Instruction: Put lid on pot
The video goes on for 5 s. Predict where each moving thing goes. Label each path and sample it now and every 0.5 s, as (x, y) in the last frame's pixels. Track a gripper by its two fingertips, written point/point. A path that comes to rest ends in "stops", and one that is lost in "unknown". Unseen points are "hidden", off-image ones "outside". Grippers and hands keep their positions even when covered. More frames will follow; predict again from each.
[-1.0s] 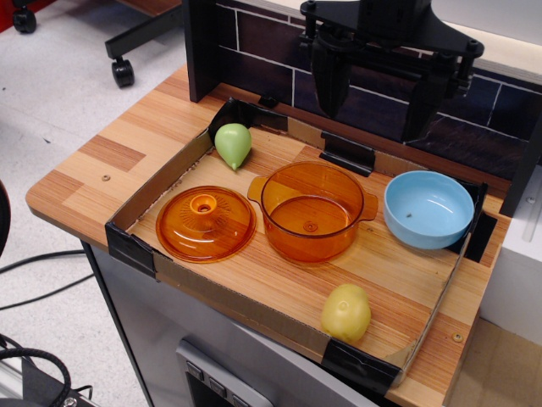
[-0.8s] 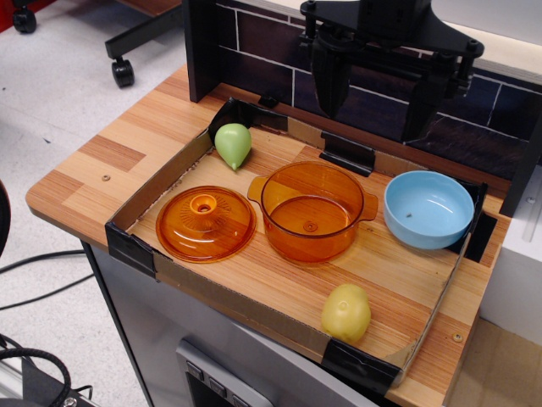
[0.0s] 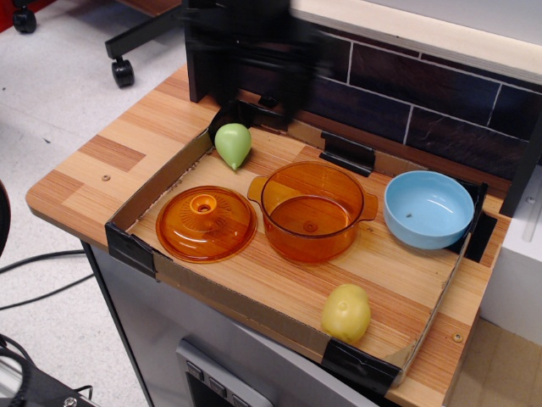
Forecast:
orange transparent lid: (206, 222) (206, 222) (206, 222) (206, 222) (206, 222) (196, 201) (187, 180) (227, 175) (268, 170) (289, 179) (302, 194)
black robot gripper: (222, 105)/(286, 123) (167, 128)/(221, 146) (147, 162)/(194, 180) (166, 191)/(209, 210) (170, 213)/(207, 231) (166, 193)/(197, 206) (162, 173)/(188, 181) (205, 168)/(233, 176) (249, 164)/(279, 171) (268, 173)/(298, 179) (281, 187)/(310, 194)

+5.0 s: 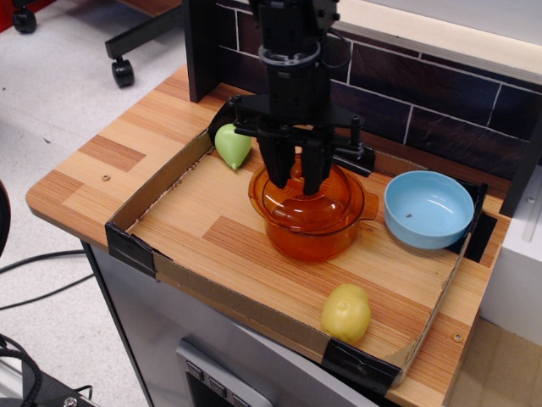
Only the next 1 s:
orange transparent lid: (302, 194) (313, 193) (316, 193)
black robot gripper: (281, 187)/(310, 194) (287, 189)/(321, 197) (270, 192)/(325, 209)

